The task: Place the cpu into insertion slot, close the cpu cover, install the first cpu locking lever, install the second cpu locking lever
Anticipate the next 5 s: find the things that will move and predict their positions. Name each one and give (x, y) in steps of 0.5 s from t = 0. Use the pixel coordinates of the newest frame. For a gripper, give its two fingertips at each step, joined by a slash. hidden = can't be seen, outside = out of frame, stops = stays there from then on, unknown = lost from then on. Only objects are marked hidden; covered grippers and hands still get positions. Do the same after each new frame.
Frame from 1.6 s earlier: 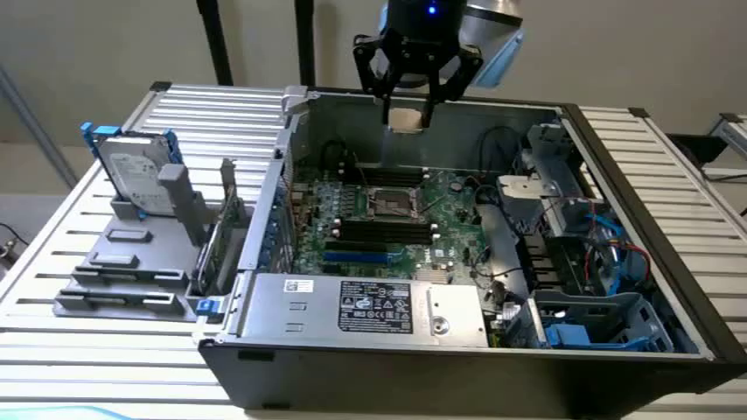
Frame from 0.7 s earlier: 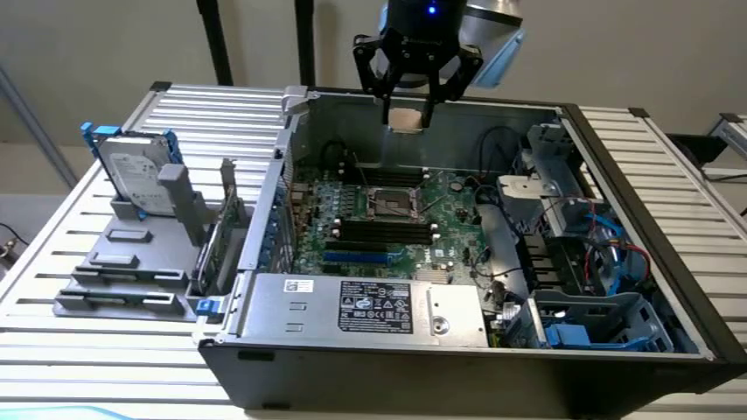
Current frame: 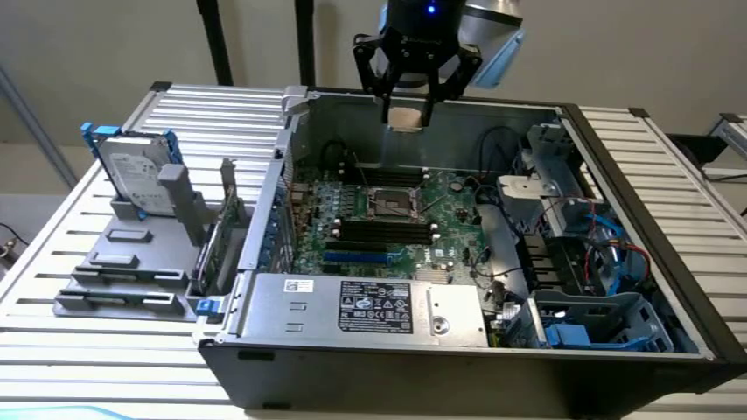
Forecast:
silver square CPU: (405, 119) (404, 116) (403, 115) (405, 118) (406, 121) (406, 123) (406, 125) (406, 127) (406, 129) stops
gripper: (421, 121)/(387, 118) (420, 118)/(386, 115) (419, 117)/(386, 113) (422, 120)/(390, 117) (422, 125)/(390, 119) (422, 128)/(390, 121) (422, 131)/(391, 123) (422, 134)/(392, 124) (421, 137)/(393, 125) stops

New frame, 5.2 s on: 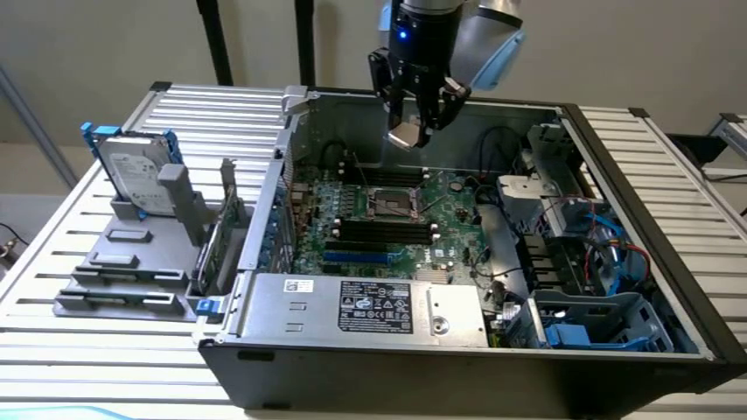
silver square CPU: (406, 135) (406, 138) (405, 140) (405, 142) (405, 144) (405, 146) (405, 148) (406, 150) (406, 153) (404, 157) (402, 162)
gripper: (420, 143)/(396, 129) (420, 146)/(397, 130) (419, 148)/(398, 132) (418, 151)/(400, 134) (417, 153)/(401, 136) (416, 156)/(402, 137) (415, 158)/(404, 139) (413, 161)/(405, 142) (412, 164)/(406, 145) (410, 169)/(407, 150) (404, 174)/(402, 154)

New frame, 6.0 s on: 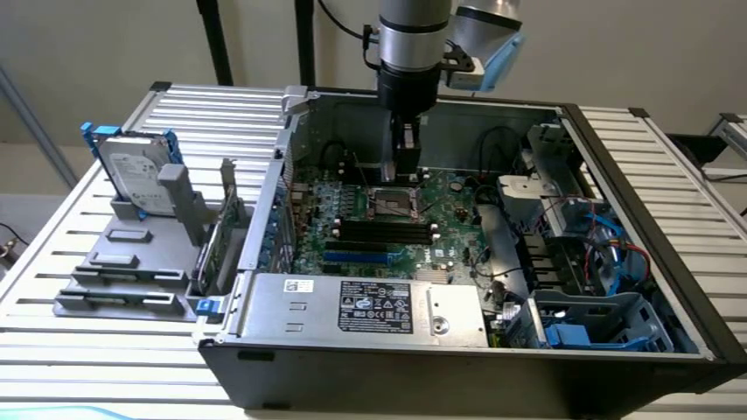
silver square CPU: (398, 170) (397, 176) (397, 180) (397, 184) (397, 188) (397, 192) (396, 194) stops
gripper: (401, 183)/(398, 164) (400, 188)/(398, 168) (399, 191)/(397, 172) (399, 196)/(397, 176) (399, 200)/(397, 181) (398, 204)/(396, 185) (396, 207)/(394, 188) stops

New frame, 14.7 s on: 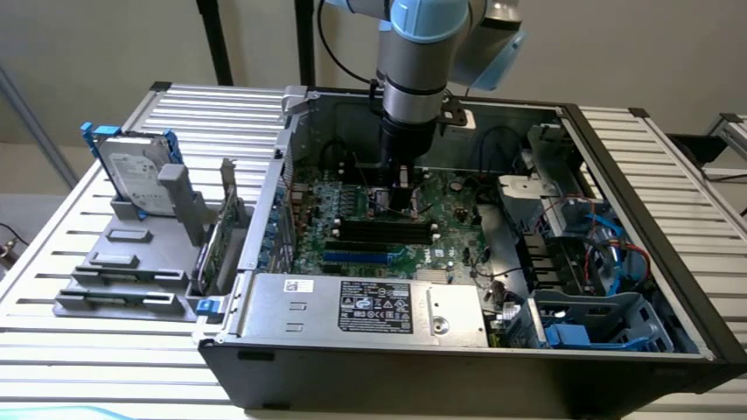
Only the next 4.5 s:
gripper: (393, 214)/(392, 191) (393, 215)/(392, 192) (392, 213)/(391, 190) (388, 211)/(388, 192) (382, 206)/(382, 195) (372, 199)/(372, 198) stops

